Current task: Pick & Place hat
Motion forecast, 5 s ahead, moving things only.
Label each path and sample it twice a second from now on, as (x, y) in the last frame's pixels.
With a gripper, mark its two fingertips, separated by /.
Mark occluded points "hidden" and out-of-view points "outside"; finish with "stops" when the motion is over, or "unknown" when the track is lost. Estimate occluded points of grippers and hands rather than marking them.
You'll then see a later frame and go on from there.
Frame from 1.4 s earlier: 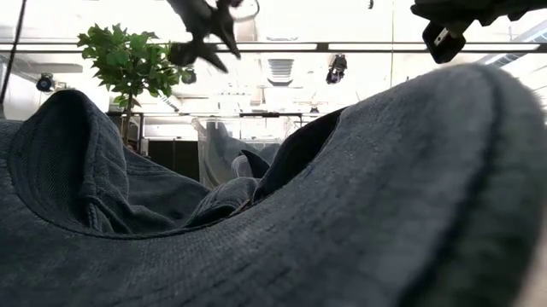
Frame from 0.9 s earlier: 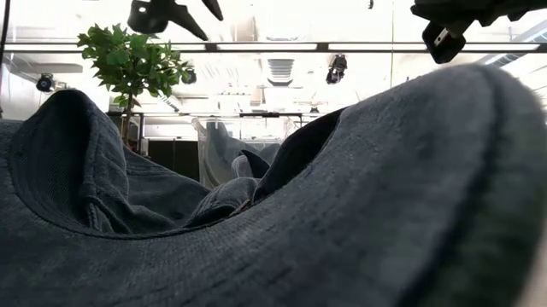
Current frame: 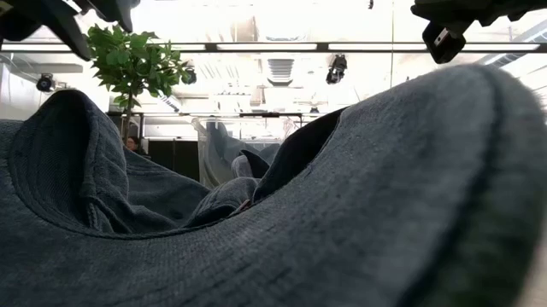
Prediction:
dark blue denim cap: (270, 196) (270, 196) (270, 196) (270, 196) (280, 82) hidden hidden hidden hidden hidden (303, 9)
robot's left gripper: (84, 47)/(123, 23) outside/(40, 46) outside/(13, 100) outside/(21, 190) (132, 131)/(133, 130) outside outside outside outside outside outside
robot's right gripper: (417, 5)/(414, 9) (417, 5)/(414, 9) (417, 5)/(414, 9) (417, 6)/(414, 10) (417, 7)/(414, 11) (417, 7)/(414, 11) (417, 7)/(414, 10) (417, 6)/(414, 9) outside outside outside

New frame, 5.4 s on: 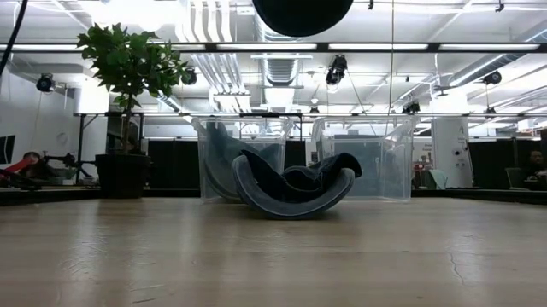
dark blue denim cap: (303, 9) (316, 7) (352, 6) (393, 4) hidden (344, 10) (346, 48) (348, 86) (352, 113) (357, 122) (362, 136)
robot's left gripper: outside outside outside outside outside outside outside (170, 6)/(171, 2) (155, 3)/outside stops
robot's right gripper: outside outside outside outside outside (359, 15)/(359, 15) (353, 73)/(353, 73) (353, 106)/(353, 106) (374, 101)/(374, 101) (373, 107)/(374, 108) (368, 110)/(376, 114)

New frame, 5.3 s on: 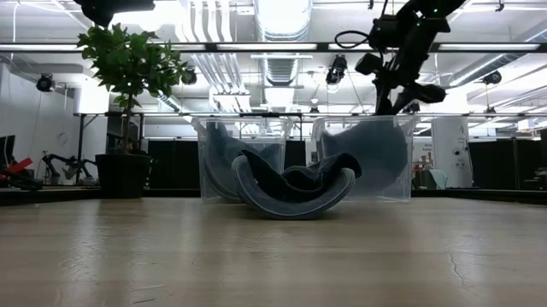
dark blue denim cap: (364, 157) (364, 171) stops
robot's left gripper: (153, 5)/(152, 1) (152, 6)/(151, 2) (152, 6)/(151, 2) outside outside outside outside outside outside stops
robot's right gripper: (376, 113)/(385, 117) (378, 109)/(386, 113) (384, 63)/(387, 67) (449, 5)/(451, 7) outside outside outside outside outside outside outside

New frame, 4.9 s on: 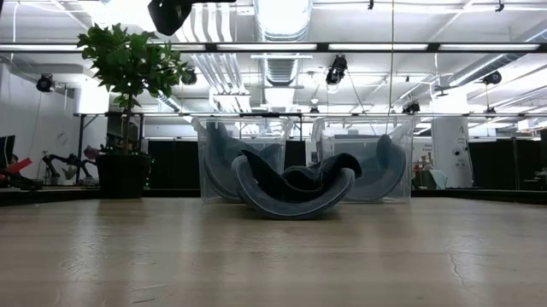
dark blue denim cap: hidden hidden (537, 160) (496, 167) (474, 177) (457, 184) hidden hidden hidden hidden hidden

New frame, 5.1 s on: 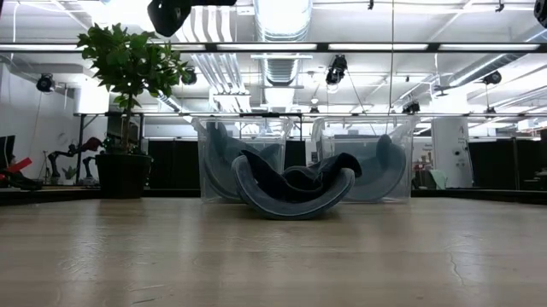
dark blue denim cap: hidden hidden hidden hidden (369, 44) (352, 90) (356, 126) (361, 138) (362, 148) (362, 148) (362, 153)
robot's left gripper: outside outside outside outside (234, 5)/outside (234, 6)/outside (233, 4)/outside (233, 4)/outside (234, 5)/outside (234, 6)/outside (230, 13)/(231, 7)
robot's right gripper: outside outside (461, 35)/(462, 35) (434, 38)/(435, 39) (402, 36)/(403, 37) (382, 81)/(383, 81) (384, 113)/(384, 113) (385, 118)/(388, 119) (384, 112)/(393, 116) (374, 100)/(377, 102) (369, 130)/(369, 130)

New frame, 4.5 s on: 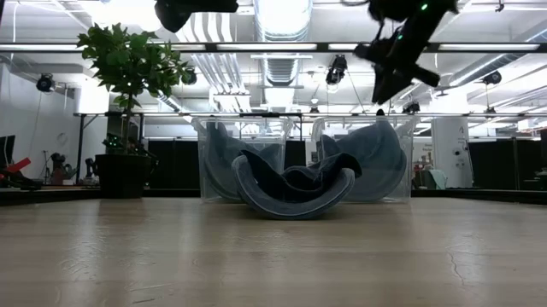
dark blue denim cap: (362, 148) (362, 153) (362, 158) stops
robot's left gripper: (234, 6)/outside (230, 13)/(231, 7) (231, 13)/(231, 7) (230, 14)/(231, 7) (230, 14)/(231, 7) (234, 5)/outside (248, 59)/(252, 51) (242, 104)/(248, 97) (242, 118)/(249, 111) (244, 135)/(251, 129) (243, 136)/(251, 130)
robot's right gripper: (374, 100)/(377, 102) (369, 130)/(369, 130) (370, 135)/(370, 135) (369, 52)/(370, 53) outside outside outside outside outside outside outside

